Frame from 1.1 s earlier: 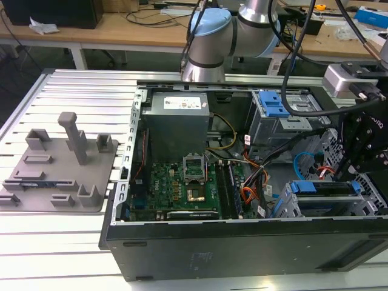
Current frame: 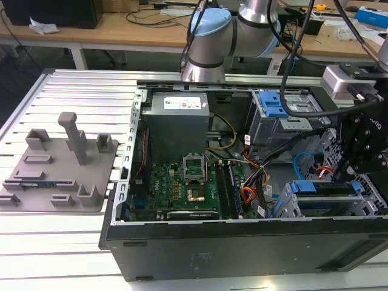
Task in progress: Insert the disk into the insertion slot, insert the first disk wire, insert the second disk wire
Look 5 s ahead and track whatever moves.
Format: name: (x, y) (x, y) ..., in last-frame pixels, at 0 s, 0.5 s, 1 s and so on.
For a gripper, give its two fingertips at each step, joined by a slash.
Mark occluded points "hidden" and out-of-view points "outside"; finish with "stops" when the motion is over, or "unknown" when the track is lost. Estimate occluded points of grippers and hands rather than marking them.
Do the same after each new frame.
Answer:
gripper: (339, 173)/(341, 177) (339, 174)/(341, 177) (339, 174)/(341, 177) (339, 175)/(341, 178) (338, 175)/(340, 179) (337, 177)/(339, 180) (338, 174)/(342, 181) (344, 157)/(354, 172) stops

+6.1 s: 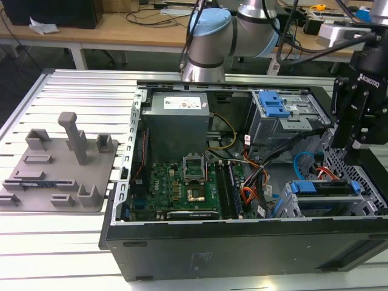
gripper: (336, 146)/(347, 158) (333, 143)/(344, 153) (331, 145)/(343, 155) (322, 147)/(333, 157) (323, 149)/(335, 158) (313, 146)/(324, 155) (313, 150)/(325, 158) stops

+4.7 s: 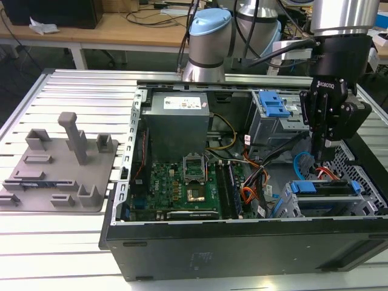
gripper: (316, 153)/(324, 158) (314, 152)/(322, 158) (313, 152)/(321, 158) (313, 152)/(321, 158) (316, 154)/(318, 156) (316, 156)/(318, 157) (318, 156)/(320, 158) (318, 158)/(320, 160) (323, 164)/(325, 166) (323, 162)/(325, 164) (321, 161)/(323, 164)

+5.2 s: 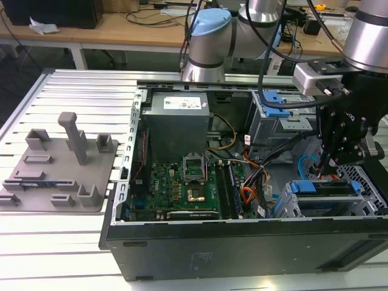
gripper: (323, 166)/(325, 169) (323, 166)/(325, 169) (326, 164)/(328, 167) (329, 168)/(331, 171) (327, 169)/(329, 172) (327, 171)/(328, 174) stops

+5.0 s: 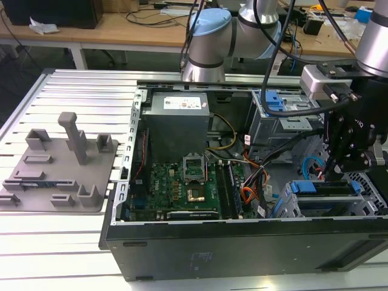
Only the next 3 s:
gripper: (329, 172)/(330, 175) (328, 173)/(330, 176) (328, 174)/(330, 177) (327, 176)/(328, 179) (326, 178)/(327, 181) (325, 175)/(328, 180) (328, 156)/(337, 171)

